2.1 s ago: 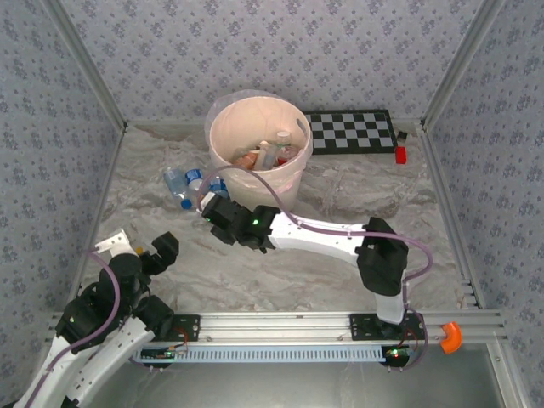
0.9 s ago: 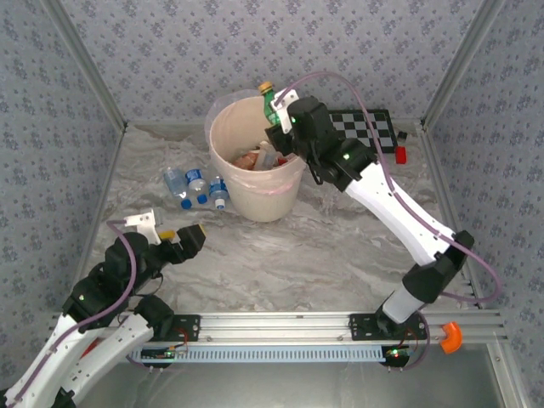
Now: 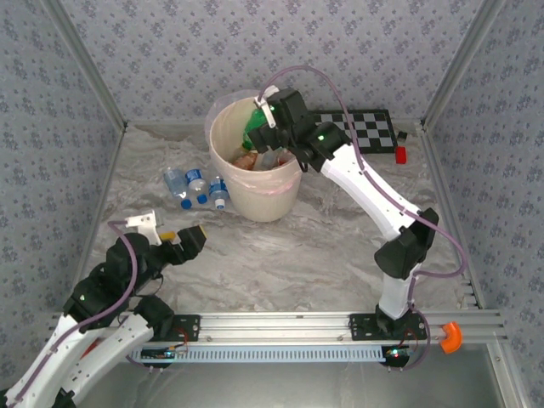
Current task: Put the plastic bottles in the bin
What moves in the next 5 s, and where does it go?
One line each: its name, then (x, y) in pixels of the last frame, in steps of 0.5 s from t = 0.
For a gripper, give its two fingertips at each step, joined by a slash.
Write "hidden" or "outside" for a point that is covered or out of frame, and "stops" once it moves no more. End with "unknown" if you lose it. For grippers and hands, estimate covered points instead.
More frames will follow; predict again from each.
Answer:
clear bottle with blue cap: (177, 186) (177, 186) (177, 186) (177, 186) (177, 186) (175, 188) (174, 179) (172, 171) (187, 157) (212, 139) (228, 146)
robot's left gripper: (175, 234)/(201, 227) (175, 232)/(203, 224) (162, 225)/(193, 212) (156, 208)/(181, 192) (160, 187)/(183, 176) (163, 195)/(182, 185) (166, 195)/(181, 187) (161, 183)/(177, 174) (169, 158)/(186, 148) (199, 141)/(218, 134) (222, 133)/(244, 127)
robot's right gripper: (259, 132)/(290, 113) (278, 147)/(313, 132) (309, 188)/(342, 179) (313, 206)/(343, 199) stops

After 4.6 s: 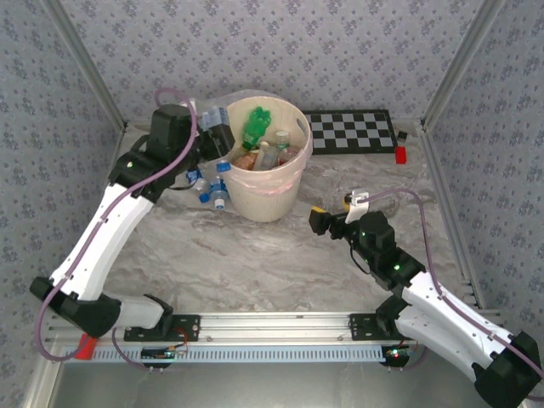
clear bottle with blue cap: (217, 136) (231, 149) (238, 157) stops
blue-label bottle with blue cap: (196, 180) (196, 180) (196, 180) (196, 180) (196, 180) (196, 180) (196, 180) (194, 182) (190, 179) (185, 166) (197, 141)
robot's left gripper: (207, 141)/(226, 134) (222, 131)/(245, 124) (213, 134)/(246, 124) (171, 172)/(202, 158) (168, 200)/(190, 184) (175, 184)/(195, 169) (181, 186)/(199, 172) (185, 188)/(198, 178) (181, 186)/(194, 175) (174, 170)/(188, 158) (182, 145)/(199, 135)
robot's right gripper: (314, 207)/(343, 202) (314, 207)/(343, 202) (314, 207)/(343, 202) (317, 205)/(345, 200) (315, 200)/(341, 195) (314, 204)/(341, 198) (317, 205)/(345, 200) (317, 208)/(345, 203) (315, 212)/(344, 205) (314, 216)/(343, 208) (307, 216)/(337, 206)

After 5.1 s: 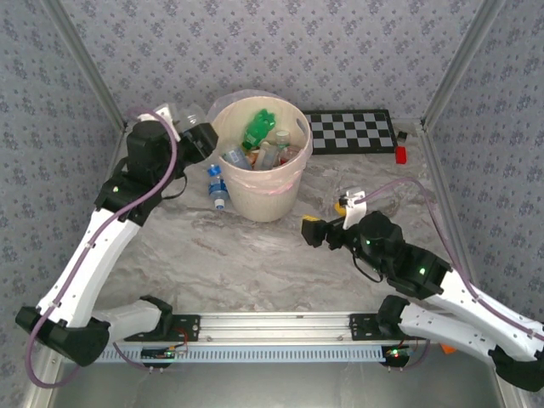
blue-label bottle with blue cap: (201, 135) (238, 126) (244, 148) (247, 158) (253, 158) (259, 157) stops
blue-label bottle with white cap: (218, 187) (218, 187) (218, 187) (218, 187) (218, 187) (218, 187) (218, 187) (218, 187) (218, 187) (218, 185) (210, 176)
robot's left gripper: (192, 138)/(209, 129) (221, 127)/(241, 119) (206, 129)/(237, 116) (211, 138)/(234, 129) (235, 151)/(256, 145) (224, 142)/(245, 133) (195, 138)/(222, 126) (166, 193)/(188, 177) (201, 211)/(216, 199) (210, 208)/(223, 198) (216, 204)/(221, 200)

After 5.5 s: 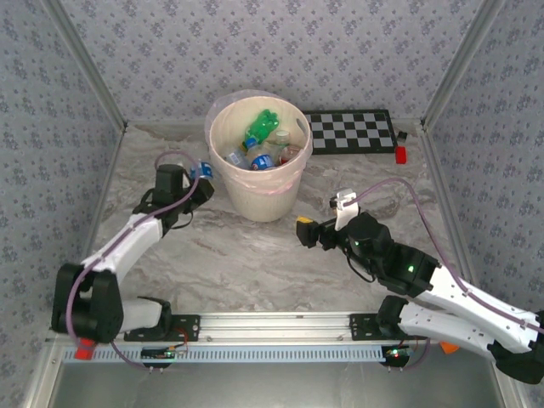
blue-label bottle with white cap: (201, 167) (200, 137) (250, 118) (277, 129) (275, 141) stops
robot's left gripper: (203, 192)/(209, 188) (199, 165)/(206, 162) (250, 145)/(259, 144) (254, 147)/(277, 146) (245, 146)/(278, 144) (195, 173)/(230, 167) (160, 228)/(190, 213) (132, 218)/(163, 203) (127, 222)/(157, 210) (145, 203)/(174, 196) (152, 200)/(181, 196)
robot's right gripper: (300, 218)/(331, 206) (300, 218)/(331, 206) (308, 218)/(338, 207) (311, 221)/(341, 210) (309, 221)/(339, 210) (327, 209)/(360, 207) (365, 201)/(398, 211) (370, 200)/(403, 207) (371, 202)/(402, 207) (377, 195)/(408, 202) (369, 202)/(398, 206)

